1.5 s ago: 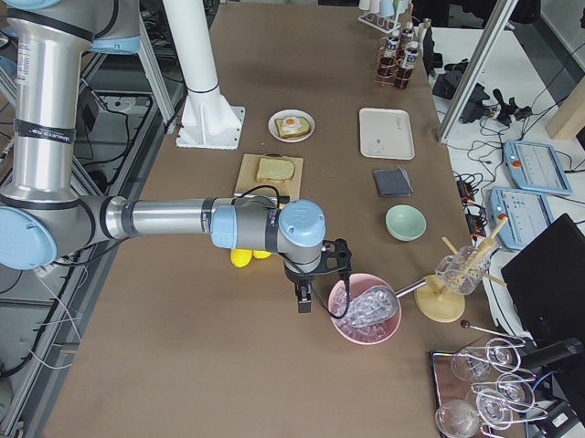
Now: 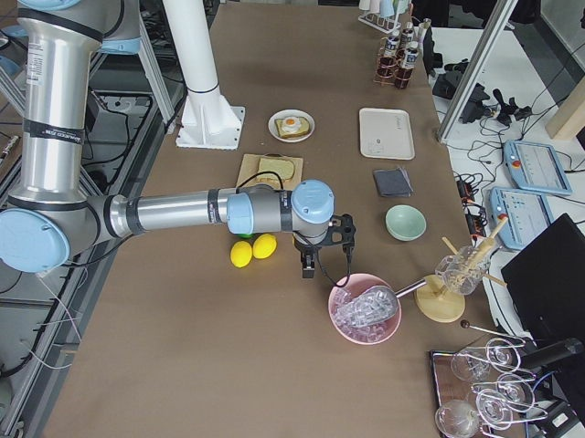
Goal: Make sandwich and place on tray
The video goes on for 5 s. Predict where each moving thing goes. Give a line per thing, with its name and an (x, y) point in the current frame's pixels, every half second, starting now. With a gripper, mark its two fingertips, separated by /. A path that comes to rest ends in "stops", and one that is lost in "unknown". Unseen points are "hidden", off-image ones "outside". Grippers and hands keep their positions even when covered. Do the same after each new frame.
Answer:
plain bread slice: (275, 170) hidden hidden hidden (275, 170) (275, 170) (275, 170) (276, 165) (281, 149) (285, 138) (288, 128)
robot's right gripper: (306, 240)/(307, 271) (309, 225)/(307, 254) (305, 206)/(304, 233) (295, 170)/(291, 194) (287, 160)/(282, 179) (280, 169)/(277, 187) (279, 173)/(276, 188) (277, 172)/(277, 175) (282, 150)/(281, 153) (292, 124)/(292, 126) (293, 119)/(293, 120)

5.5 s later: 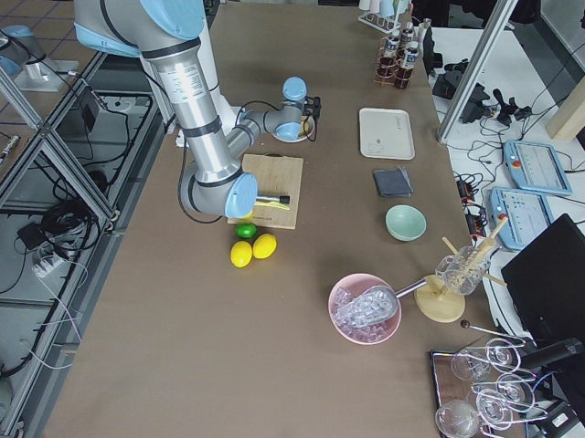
plain bread slice: (292, 119) (292, 119) (292, 119) (292, 119) (292, 119) (292, 119) (293, 119) (304, 118) (338, 118) (373, 117) (386, 118)
white plate with egg toast: (292, 126) (292, 126) (292, 126) (292, 126) (292, 126) (292, 126) (293, 126) (305, 126) (339, 125) (374, 124) (388, 125)
robot's left gripper: outside outside/(317, 1) (318, 36)/(318, 40) (297, 83)/(297, 88) (289, 105)/(288, 109) (289, 110)/(289, 112) (289, 112)/(289, 113) (298, 109)/(298, 109) (337, 109)/(337, 109) (374, 109)/(374, 109) (379, 109)/(380, 110)
robot's right gripper: (293, 121)/(293, 123) (299, 121)/(298, 137) (314, 145)/(310, 167) (318, 182)/(317, 206) (308, 211)/(308, 237) (302, 218)/(303, 245) (301, 219)/(302, 246) stops

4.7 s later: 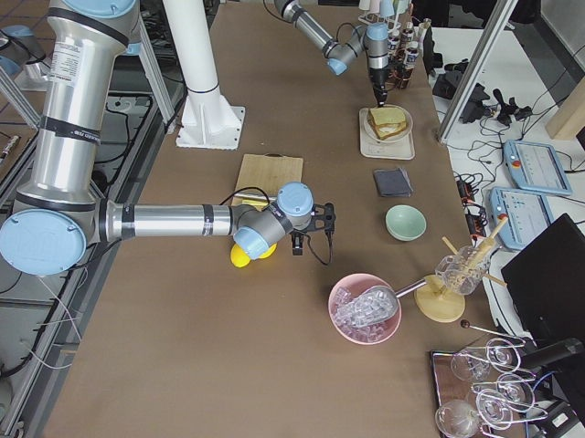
robot's left gripper: (379, 109)/(379, 109) (379, 105)/(382, 110) (368, 81)/(373, 86) (357, 34)/(357, 42) (346, 1)/(341, 9) outside outside outside outside outside outside
robot's right gripper: (298, 220)/(298, 247) (299, 221)/(299, 248) (302, 222)/(302, 249) (307, 241)/(309, 269) (313, 274)/(320, 304) (313, 282)/(320, 314) (316, 280)/(324, 312) (318, 278)/(327, 310) (328, 276)/(338, 308) (331, 284)/(341, 316) (324, 281)/(333, 313)

